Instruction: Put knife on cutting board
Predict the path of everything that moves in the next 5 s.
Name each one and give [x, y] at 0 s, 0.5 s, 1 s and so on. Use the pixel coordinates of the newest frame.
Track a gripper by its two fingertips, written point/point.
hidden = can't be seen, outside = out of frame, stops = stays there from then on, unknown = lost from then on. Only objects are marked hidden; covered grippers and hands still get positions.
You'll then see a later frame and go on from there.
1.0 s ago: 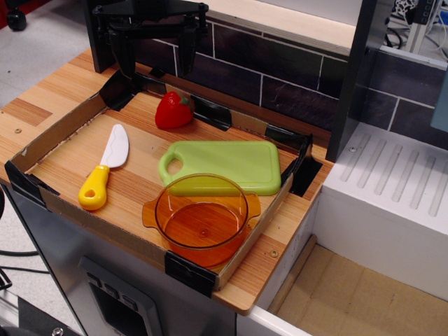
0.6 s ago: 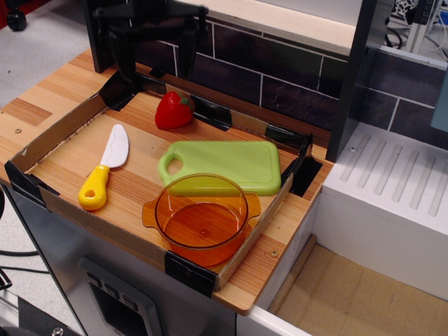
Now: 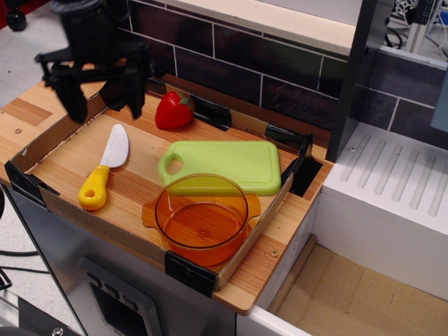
toy knife with yellow handle: [104, 169] [104, 169] [104, 169] [104, 170] [104, 174] [73, 127] [87, 100] [137, 99] [187, 108] [197, 141] [207, 162]
black robot gripper: [80, 122]/[137, 118] [60, 162]/[115, 160] [59, 192]/[113, 191] [77, 194]/[118, 198] [74, 195]/[105, 199] [55, 152]/[89, 142] [88, 127]/[115, 108] [149, 123]/[168, 103] [209, 128]/[221, 108] [220, 161]/[231, 140] [224, 179]/[237, 157]

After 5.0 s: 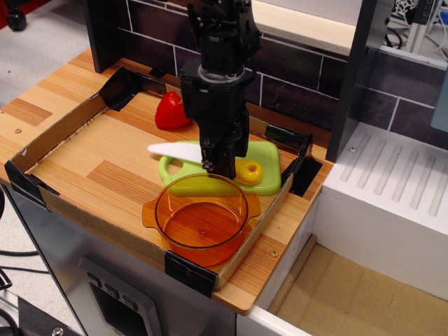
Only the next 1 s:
black robot gripper: [224, 179]/[237, 157] [225, 162]/[247, 132] [225, 145]/[257, 107]

